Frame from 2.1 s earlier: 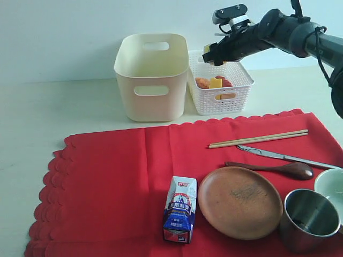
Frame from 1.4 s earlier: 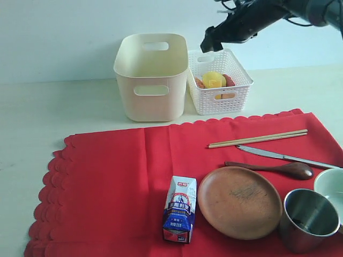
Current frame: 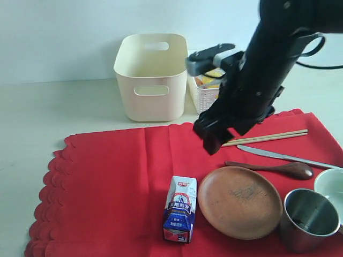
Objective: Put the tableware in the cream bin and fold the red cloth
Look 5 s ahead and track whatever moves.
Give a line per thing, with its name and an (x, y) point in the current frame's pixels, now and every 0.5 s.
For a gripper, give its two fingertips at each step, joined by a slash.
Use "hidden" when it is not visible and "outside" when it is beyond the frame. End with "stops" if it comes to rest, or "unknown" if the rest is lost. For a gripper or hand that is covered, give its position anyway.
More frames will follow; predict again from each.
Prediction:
blue and white milk carton: (180, 209) (180, 209) (181, 209) (182, 198) (190, 146) (235, 73) (230, 52) (227, 68) (229, 77) (232, 80) (232, 80)
robot's right gripper: (206, 150)/(235, 133) (165, 200)/(204, 179) (161, 209)/(200, 197) (160, 193)/(189, 185) (168, 129)/(198, 124) (224, 59)/(251, 58) (215, 34)/(237, 31) (214, 63)/(232, 56) (211, 52)/(240, 41) (232, 44)/(264, 33) (250, 58)/(286, 46)

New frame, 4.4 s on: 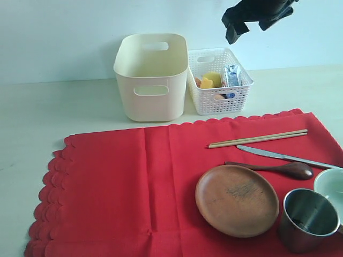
steel cup: (310, 221) (310, 221) (310, 221) (310, 221) (310, 221) (288, 185) (237, 82) (186, 24) (175, 53) (163, 82) (159, 94)
brown wooden plate: (238, 201) (238, 201) (238, 201) (238, 201) (238, 201) (225, 194) stops
robot's right gripper: (228, 40)/(260, 28) (245, 49)/(281, 38) (282, 88)/(322, 71) (316, 201)/(335, 168) (303, 197)/(315, 168) (289, 174)/(290, 173) (247, 80)/(249, 79) (196, 20)/(197, 19) (172, 59)/(172, 59) (165, 67)/(176, 59) (199, 30)/(209, 24)

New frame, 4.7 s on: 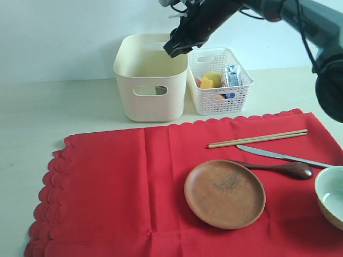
pale green bowl: (337, 197) (337, 197) (337, 197) (337, 197) (337, 195) (332, 195) (326, 194) (318, 162) (282, 59) (233, 38) (182, 42)
robot's right gripper: (171, 53)/(182, 45) (232, 13)/(236, 12) (307, 45)/(308, 45) outside outside outside (341, 189)/outside outside (308, 51)/(310, 51) (208, 16)/(210, 16) (179, 35)/(180, 35)

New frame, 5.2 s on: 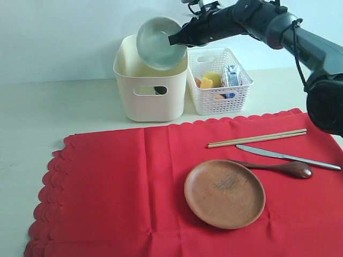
pale green bowl: (161, 43) (156, 63) (152, 78) stops
pair of wooden chopsticks: (258, 139) (256, 138) (255, 138) (255, 138) (255, 138) (255, 138) (255, 137) (255, 137) (262, 133) (240, 88) (202, 32)
robot's right gripper: (176, 40)/(179, 39) (173, 21)/(188, 16) (213, 43)/(228, 41) (232, 94)/(247, 91) (245, 157)/(259, 151) (272, 125)/(277, 109) (268, 142)/(267, 127) (264, 144)/(263, 132) (268, 143)/(267, 138) (260, 107)/(261, 102) (188, 9)/(192, 7)

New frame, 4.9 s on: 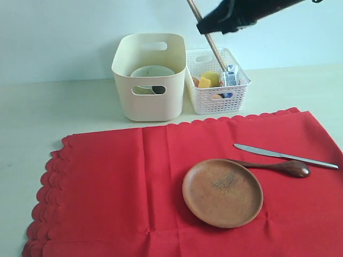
pair of wooden chopsticks: (206, 32) (189, 32) (171, 32) (158, 48) (150, 60) stops
dark wooden spoon: (273, 167) (273, 167) (273, 167) (273, 167) (273, 167) (273, 167) (273, 167) (273, 167) (273, 167) (274, 175) (269, 160)
brown wooden plate: (222, 193) (222, 193) (222, 193) (222, 193) (222, 193) (222, 193) (222, 193) (222, 193) (222, 193) (217, 194) (214, 195)
robot's right gripper: (197, 26)/(200, 23) (174, 12)/(178, 11) (167, 33)/(170, 33) (159, 51)/(162, 49) (156, 52)/(164, 48) (188, 45)/(197, 43) (227, 92)/(238, 87) (227, 155)/(236, 149) (223, 164)/(231, 157) (225, 172)/(234, 165) (227, 159)/(229, 157)

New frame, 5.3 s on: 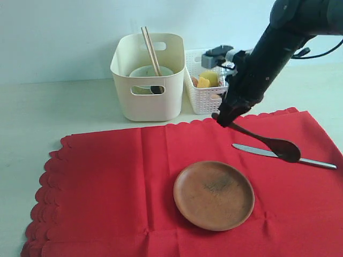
dark wooden spoon: (263, 140) (201, 52) (167, 20) (165, 43) (163, 53) (160, 60) (156, 67) stops
brown wooden plate: (214, 195) (214, 195) (214, 195) (214, 195) (214, 195) (214, 195) (214, 195) (214, 195) (208, 205) (204, 168) (192, 71)
robot's right gripper: (221, 126)/(223, 125) (171, 17)/(174, 16) outside (157, 14)/(159, 14) (168, 10)/(183, 10) (209, 56)/(227, 53) (227, 153)/(242, 149) (216, 180)/(230, 173) (225, 185)/(229, 184) (219, 138)/(222, 137) (216, 49)/(219, 49)

